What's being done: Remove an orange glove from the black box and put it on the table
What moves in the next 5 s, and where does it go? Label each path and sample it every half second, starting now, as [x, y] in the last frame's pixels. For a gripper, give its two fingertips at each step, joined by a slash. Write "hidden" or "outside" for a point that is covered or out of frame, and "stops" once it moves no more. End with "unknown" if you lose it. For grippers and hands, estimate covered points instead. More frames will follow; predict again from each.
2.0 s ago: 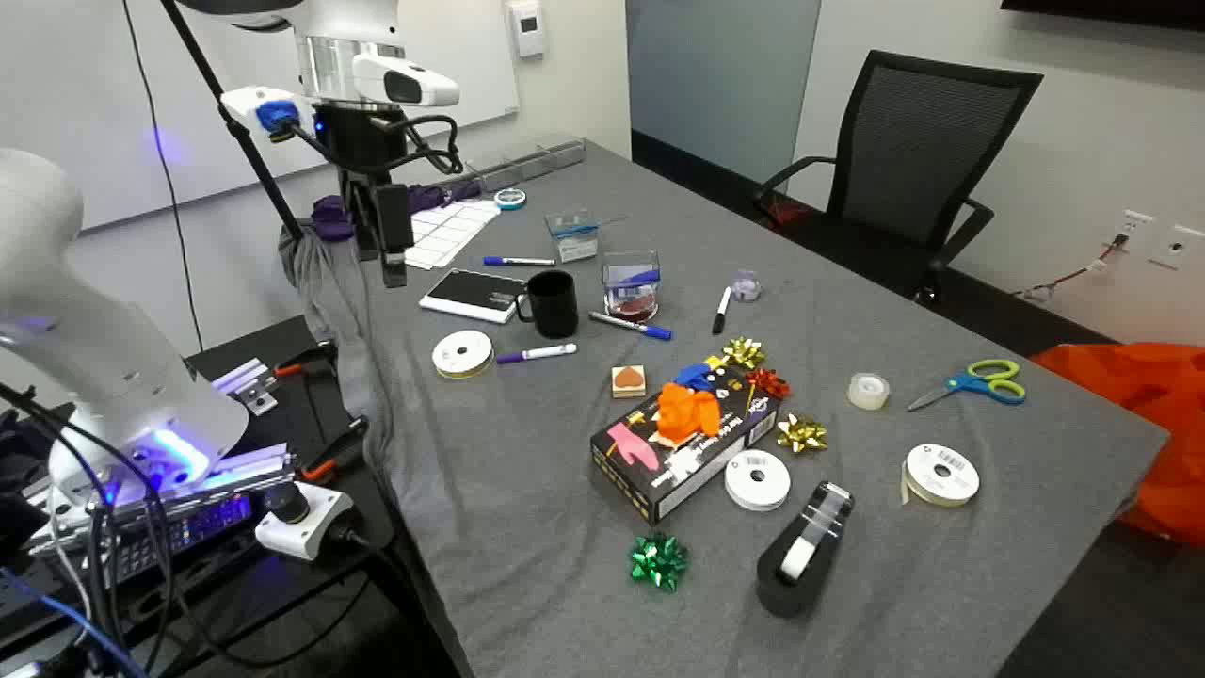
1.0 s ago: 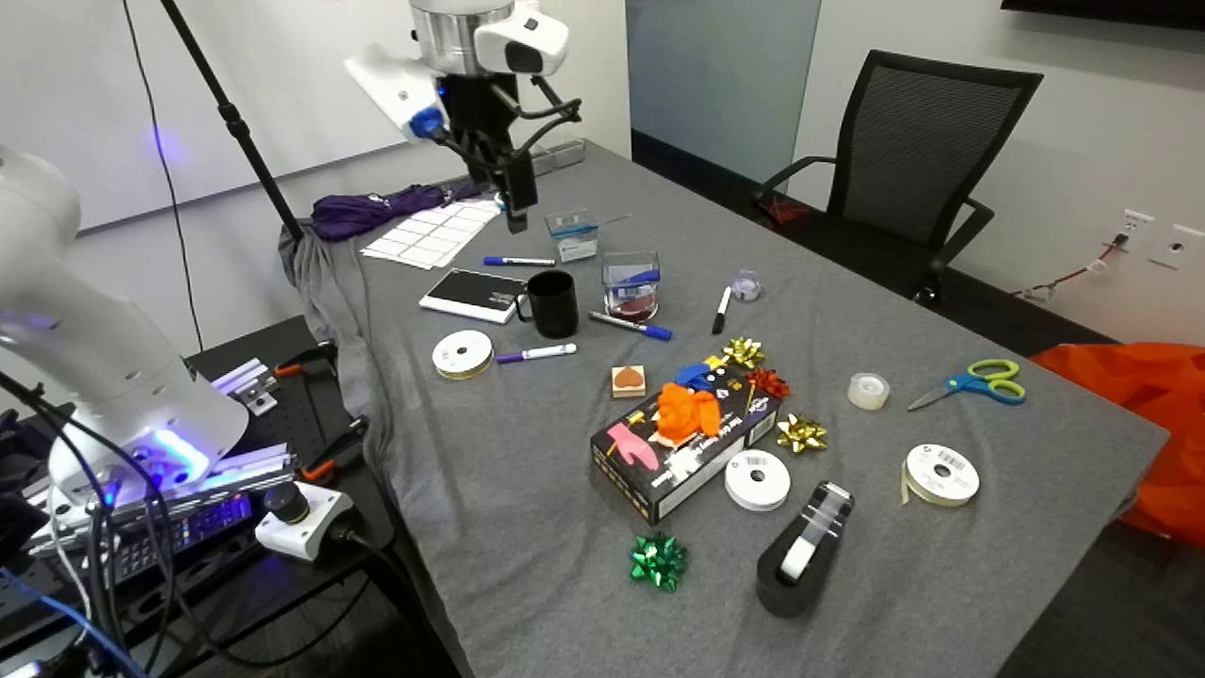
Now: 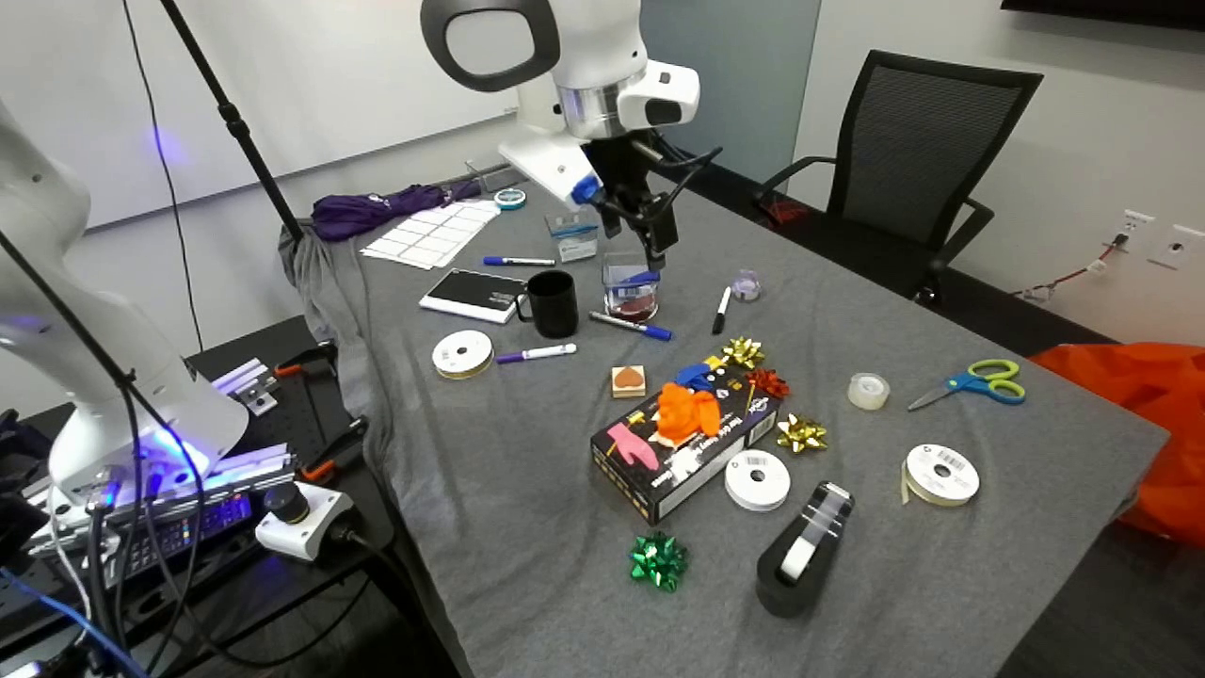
orange glove: [687, 412] [687, 412] [687, 412] [687, 412] [687, 412] [687, 413] [688, 415] [692, 416] [700, 414] [683, 359] [674, 350]
black glove box: [683, 439] [683, 439] [683, 439] [683, 439] [683, 439] [683, 439] [683, 439] [685, 441] [691, 446] [685, 374] [678, 369]
pink balloon: [633, 446] [633, 446] [633, 446] [633, 446] [633, 446] [633, 446] [633, 446] [636, 448] [646, 452] [619, 371] [618, 337]
blue balloon: [691, 375] [691, 375] [691, 375] [691, 375] [691, 375] [691, 375] hidden hidden hidden [715, 322] [729, 328]
blue balloon: [699, 384] [699, 384] [699, 384] [699, 384] [699, 384] [699, 384] hidden hidden hidden [714, 336] [719, 341]
gripper: [658, 267]/[616, 237] [664, 288]/[623, 257] [680, 348]/[640, 312] [687, 382]/[646, 348] [702, 398]/[659, 366] [699, 418]/[658, 387] [687, 422]/[668, 407] [684, 414]/[683, 413] [688, 400]/[687, 399] [677, 336]/[676, 336] [674, 325]/[673, 325]

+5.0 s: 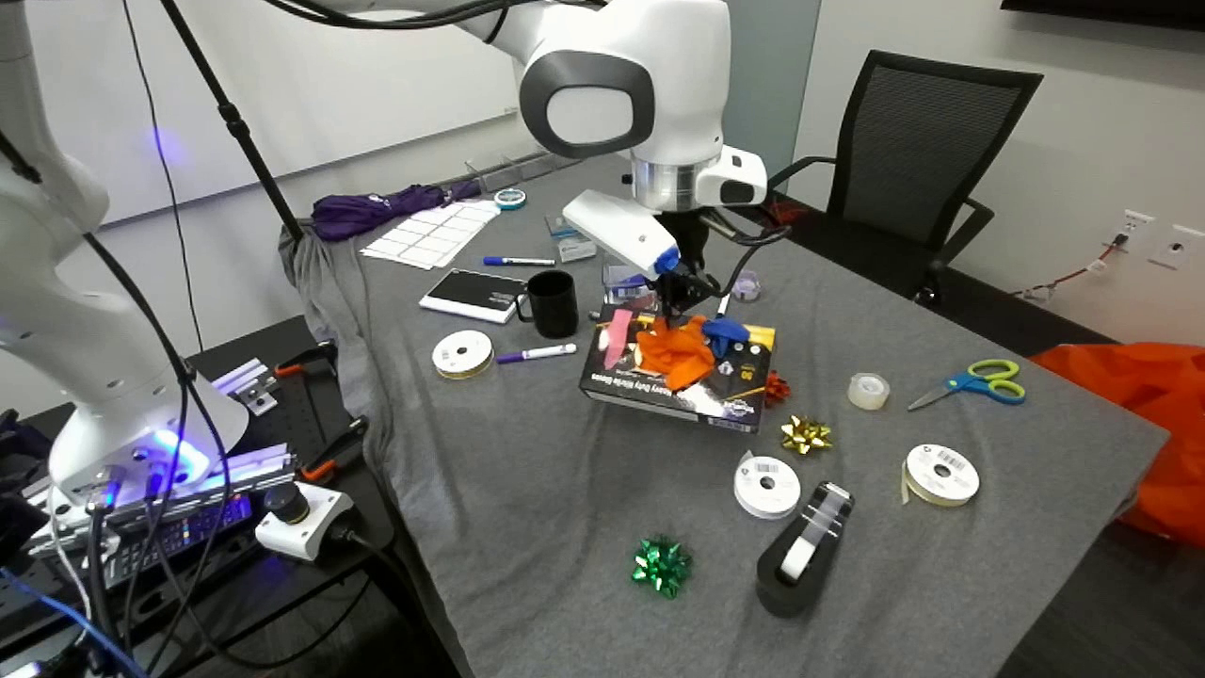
orange glove: [674, 350] [655, 339] [660, 351] [670, 368] [662, 369] [654, 369] [645, 366] [636, 355] [630, 349] [632, 359] [633, 359]
black glove box: [678, 369] [659, 361] [664, 371] [675, 385] [669, 388] [662, 390] [656, 389] [653, 381] [650, 380] [646, 398] [639, 420]
pink balloon: [618, 337] [599, 320] [598, 343] [602, 376] [596, 379] [589, 380] [584, 375] [587, 353] [593, 339] [606, 345] [622, 355]
blue balloon: [729, 328] [713, 323] [710, 328] [710, 335] [704, 337] [698, 338] [692, 338] [687, 334] [683, 338] [681, 362] [686, 390]
blue balloon: [719, 341] [704, 336] [704, 341] [710, 348] [703, 350] [695, 351] [687, 351] [680, 347] [673, 350] [668, 371] [670, 404]
gripper: [674, 325]/[673, 325] [655, 307]/[654, 306] [645, 317]/[644, 317] [662, 339]/[661, 339] [657, 350]/[656, 350] [659, 350]/[658, 349] [642, 335]/[641, 334] [672, 374]/[671, 373] [617, 295]/[616, 294] [662, 337]/[661, 336] [637, 329]/[636, 328]

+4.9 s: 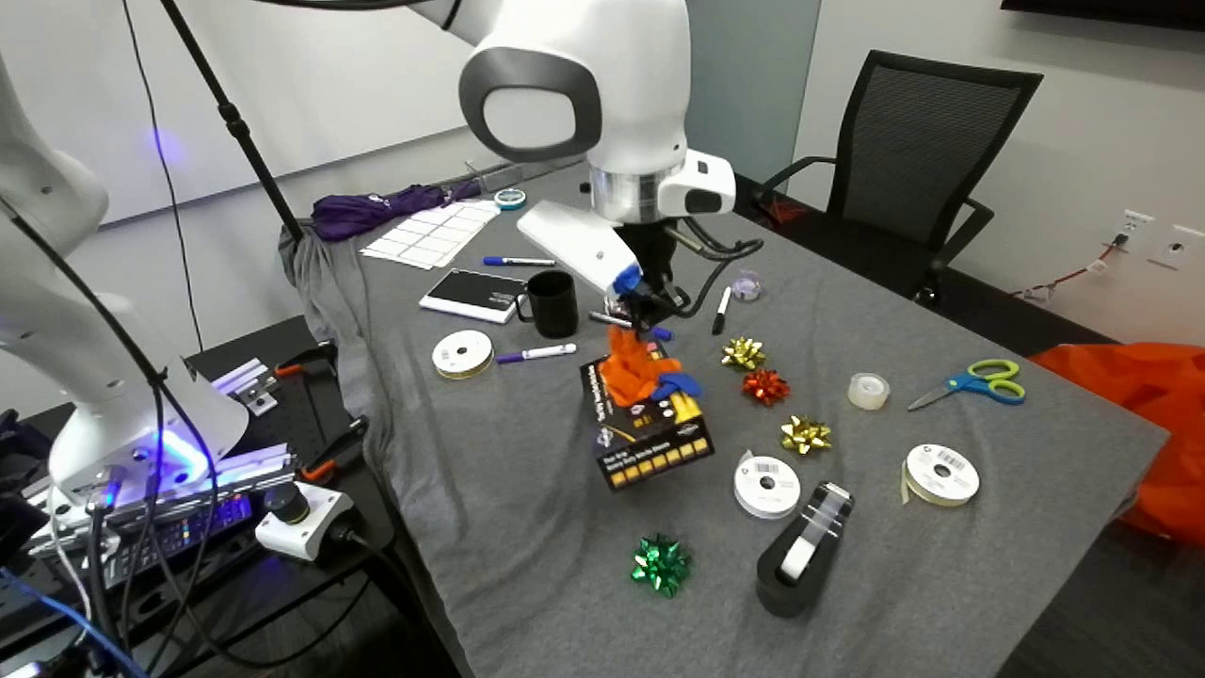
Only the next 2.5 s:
orange glove: [635, 367] [622, 309] [627, 316] [583, 377] [562, 442] [552, 467]
black glove box: [642, 414] [621, 452] stops
pink balloon: [618, 350] [650, 386] stops
blue balloon: [680, 382] [724, 440] [746, 454] stops
blue balloon: [665, 390] [703, 488] stops
gripper: [645, 339]/[644, 339] [619, 276]/[618, 275] [625, 284]/[624, 284] [582, 352]/[581, 351] [556, 434]/[555, 433] [549, 462]/[533, 452]

